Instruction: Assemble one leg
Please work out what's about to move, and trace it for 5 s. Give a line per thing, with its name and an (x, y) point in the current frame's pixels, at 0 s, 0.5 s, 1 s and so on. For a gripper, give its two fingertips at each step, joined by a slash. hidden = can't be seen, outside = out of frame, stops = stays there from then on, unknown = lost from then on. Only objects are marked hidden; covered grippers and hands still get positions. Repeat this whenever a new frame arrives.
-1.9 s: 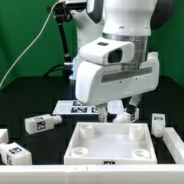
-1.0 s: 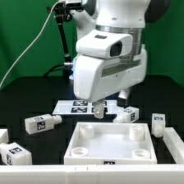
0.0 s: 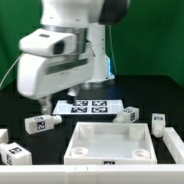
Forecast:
gripper: (56, 112)/(74, 103) (30, 115)/(52, 107) (18, 113)/(48, 109) (17, 113)/(48, 112) (2, 109)/(23, 113) (6, 108)/(19, 115) (12, 113)/(20, 120) (16, 111)/(27, 117) (19, 110)/(30, 116) (22, 109)/(34, 116) (21, 115)/(34, 122)

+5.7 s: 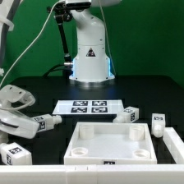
white table leg with tags: (42, 124) (50, 113) (66, 94) (69, 101) (94, 101) (105, 106) (117, 110) (126, 112) (133, 115) (139, 122) (143, 129)
gripper: (27, 121)/(38, 127) (31, 119)/(37, 122) (55, 92)/(63, 95) (53, 99)/(61, 101) (83, 95)/(95, 96) (91, 100)/(105, 101) (114, 101)/(130, 103) (119, 102)/(135, 103) (125, 104)/(141, 104) (131, 112)/(147, 112) (135, 117)/(152, 117)

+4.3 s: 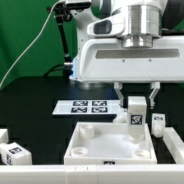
white table leg with tags: (137, 118) (142, 126) (145, 131) (147, 133) (149, 135) (149, 135) (147, 134) (146, 134) (145, 134) (144, 134) (142, 135)
gripper: (127, 107)/(144, 107) (134, 115)/(151, 115) (136, 122)/(153, 122) (140, 124)/(156, 124) (131, 121)/(163, 120) (127, 114)/(165, 115) (118, 110)/(155, 112) (124, 112)/(161, 115) (125, 117)/(162, 120) (136, 118)/(152, 119) (136, 117)/(153, 120)

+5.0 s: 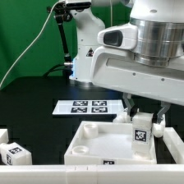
white table leg with tags: (142, 135) (144, 135) (145, 135) (146, 135) (146, 135) (146, 135) (146, 135) (143, 135) (142, 135) stops
gripper: (136, 117)/(153, 120) (139, 116)/(151, 122) (149, 116)/(156, 124) (142, 113)/(163, 128) (134, 115)/(167, 126) (129, 119)/(167, 123) (127, 121)/(163, 122) (136, 122)/(152, 122) (136, 121)/(152, 124) (136, 120)/(149, 126) (138, 120)/(145, 127)

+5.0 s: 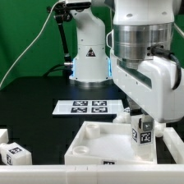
white table leg with tags: (142, 136) (143, 137) (143, 137) (143, 137) (143, 137) (139, 138) (138, 138) (139, 138) (140, 138) stops
gripper: (138, 120)/(145, 127) (132, 117)/(153, 131) (124, 119)/(158, 129) (122, 122)/(160, 125) (119, 123)/(157, 124) (130, 123)/(146, 124) (131, 122)/(147, 125) (135, 121)/(148, 127) (142, 121)/(148, 128) (139, 117)/(152, 131) (132, 117)/(158, 131)

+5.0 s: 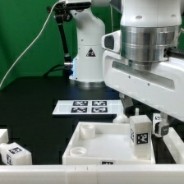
white table leg with tags: (141, 137) (141, 137) (141, 137) (139, 137) (139, 138) (144, 138) (148, 139) (151, 139) stops
white square tabletop: (110, 145) (110, 145) (110, 145) (109, 145) (110, 145) (112, 146) (116, 147) (118, 148) stops
gripper: (132, 117)/(158, 131) (126, 122)/(162, 129) (122, 125)/(160, 126) (130, 126)/(147, 126) (130, 125)/(147, 127) (136, 124)/(149, 129) (144, 123)/(151, 130) (140, 118)/(161, 132) (135, 119)/(168, 131) (130, 123)/(168, 128) (129, 126)/(167, 128)

